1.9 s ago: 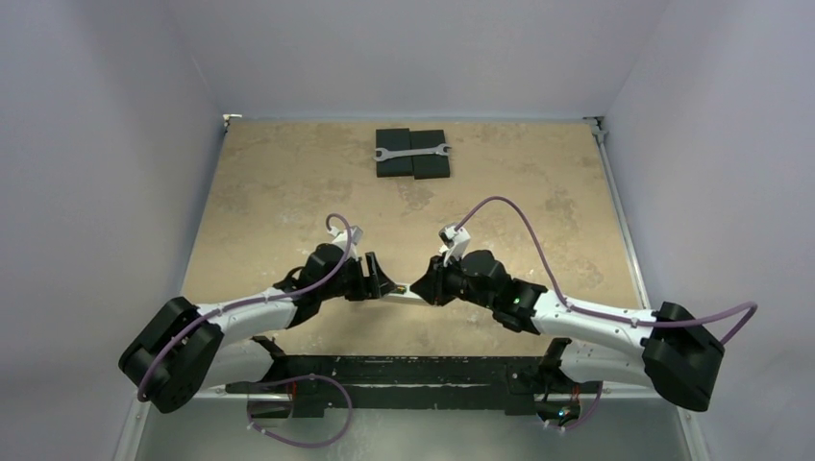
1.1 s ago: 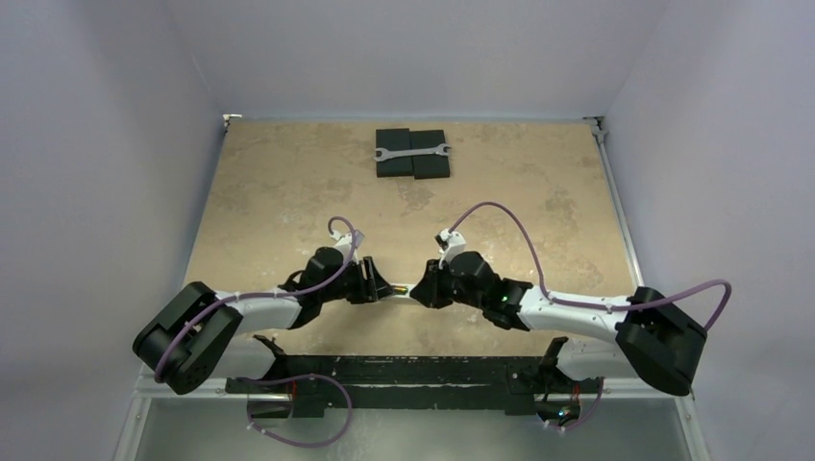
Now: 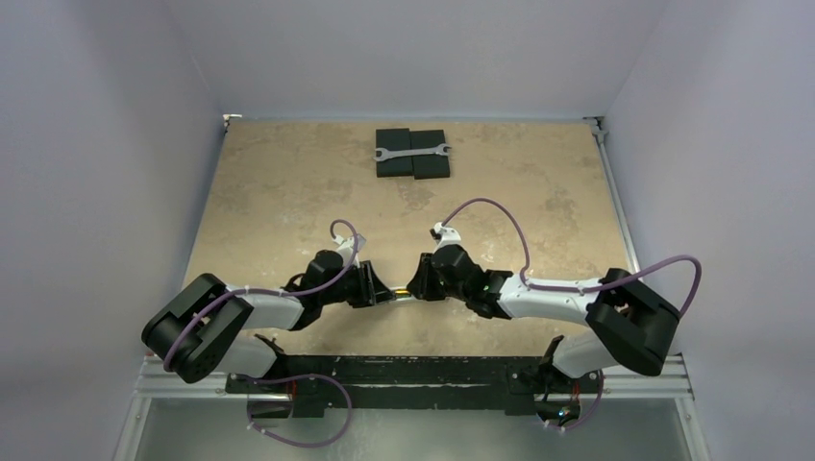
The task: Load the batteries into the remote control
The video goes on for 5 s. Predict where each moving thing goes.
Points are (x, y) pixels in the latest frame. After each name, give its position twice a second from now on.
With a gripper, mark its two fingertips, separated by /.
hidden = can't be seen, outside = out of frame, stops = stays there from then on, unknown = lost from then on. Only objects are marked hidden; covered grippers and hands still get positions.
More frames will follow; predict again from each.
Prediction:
robot's left gripper: (389, 296)/(395, 295) (389, 296)/(394, 296) (389, 296)/(394, 296) (389, 296)/(394, 296) (390, 296)/(395, 296) (390, 296)/(395, 295) (389, 295)/(397, 294) (385, 293)/(394, 292) (381, 286)/(392, 285) (390, 273)/(395, 273) (396, 276)/(398, 276)
robot's right gripper: (408, 287)/(413, 287) (410, 288)/(414, 287) (411, 288)/(416, 288) (410, 289)/(414, 289) (409, 290)/(411, 290) (409, 288)/(409, 288) (408, 288)/(408, 288) (406, 289)/(406, 289) (405, 286)/(407, 285) (426, 298)/(426, 298) (437, 306)/(437, 306)

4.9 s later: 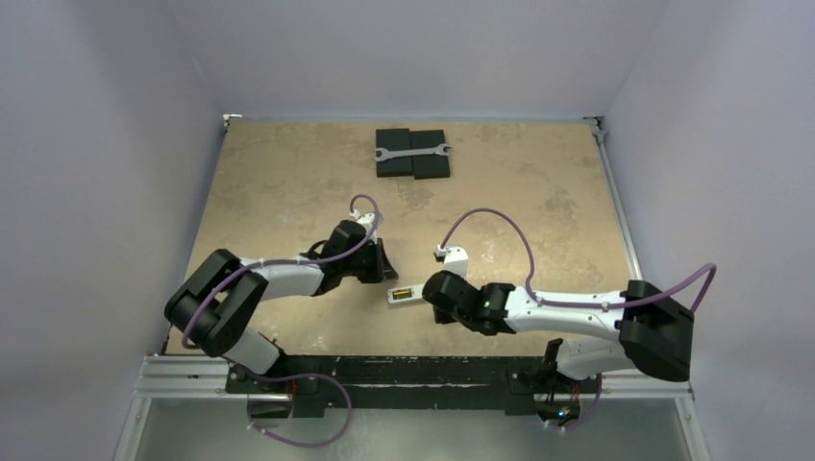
gold and black battery: (402, 293) (402, 295) (405, 299) (414, 302) stops
robot's left gripper: (396, 275)/(397, 275) (400, 284)/(401, 284) (400, 290)/(401, 291) (404, 304)/(405, 304) (401, 310)/(402, 310) (389, 299)/(390, 299) (375, 293)/(376, 293) (371, 293)/(374, 293) (366, 289)/(378, 289) (360, 278)/(381, 279) (356, 276)/(382, 278)
robot's right gripper: (436, 307)/(436, 307) (442, 304)/(442, 304) (437, 291)/(437, 291) (425, 285)/(425, 285) (416, 281)/(416, 281) (410, 273)/(410, 273) (400, 267)/(401, 266) (404, 256)/(411, 253) (418, 251)/(438, 242) (436, 248)/(463, 237) (439, 252)/(466, 243)

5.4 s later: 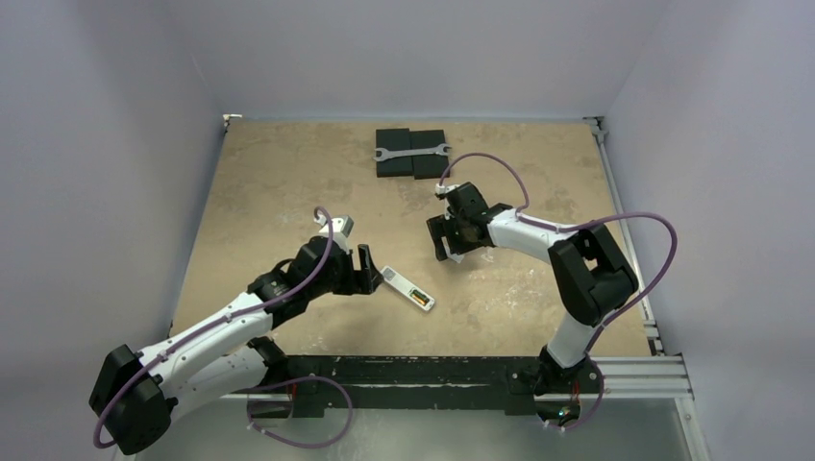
small white battery cover: (452, 253) (452, 253) (452, 253) hidden hidden hidden hidden (390, 336) (372, 350) stops
robot's left gripper: (354, 276)/(382, 277) (354, 276)/(382, 278) (355, 277)/(382, 278) (355, 277)/(382, 278) (355, 277)/(382, 278) (355, 277)/(383, 279) (355, 273)/(383, 274) (354, 269)/(382, 271) (350, 262)/(379, 265) (347, 263)/(376, 265) (341, 265)/(370, 265)
robot's right gripper: (438, 256)/(463, 247) (441, 256)/(462, 248) (441, 261)/(458, 254) (440, 263)/(453, 258) (443, 265)/(451, 261) (443, 267)/(450, 264) (435, 280)/(442, 275) (424, 297)/(430, 291) (424, 302)/(428, 298) (412, 311)/(423, 299) (397, 332)/(406, 313)

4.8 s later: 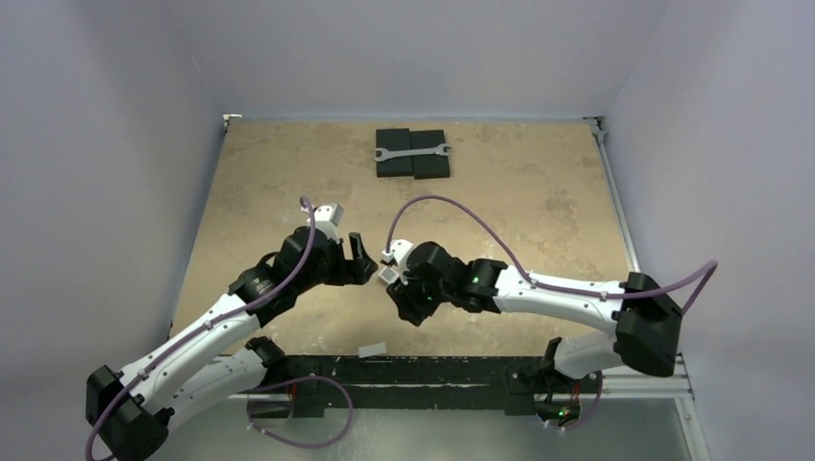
robot's left gripper: (347, 263)/(375, 265) (331, 264)/(362, 263) (315, 250)/(348, 250) (310, 251)/(344, 252) stops
robot's right gripper: (400, 316)/(412, 300) (398, 348)/(403, 327) (390, 363)/(387, 339) (374, 362)/(369, 339) (375, 362)/(370, 340) (375, 358)/(370, 339) (375, 359)/(371, 343) stops

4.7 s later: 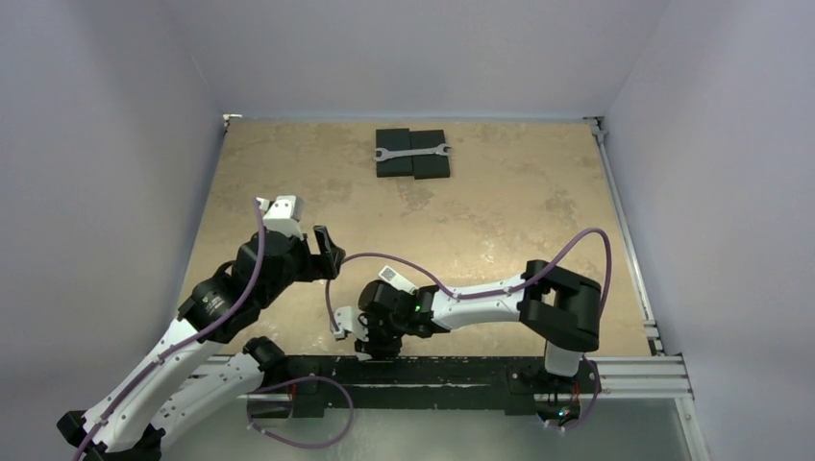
small white battery cover: (372, 350) (376, 348) (382, 344) (387, 338) (388, 336) (388, 336) hidden hidden hidden hidden hidden
robot's right gripper: (375, 357)/(374, 348) (377, 352)/(378, 344) (388, 341)/(389, 337) (389, 331)/(395, 320) (389, 332)/(399, 311) (395, 338)/(401, 314) (394, 344)/(399, 320) (387, 344)/(391, 320) (388, 335)/(390, 327) (391, 328)/(392, 325) (389, 337)/(399, 317)

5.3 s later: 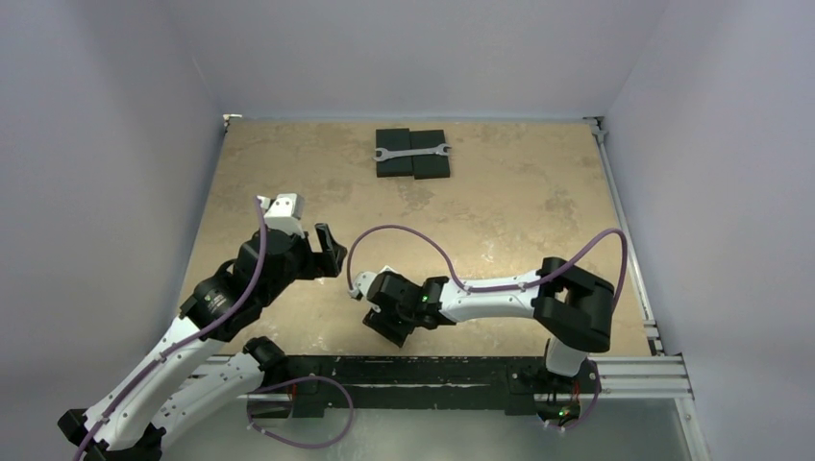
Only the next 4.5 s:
robot's right gripper: (390, 336)/(401, 315) (386, 334)/(396, 314) (388, 329)/(393, 319) (389, 328)/(393, 320) (393, 322)/(397, 314) (409, 305)/(415, 298) (416, 299)/(422, 292) stops

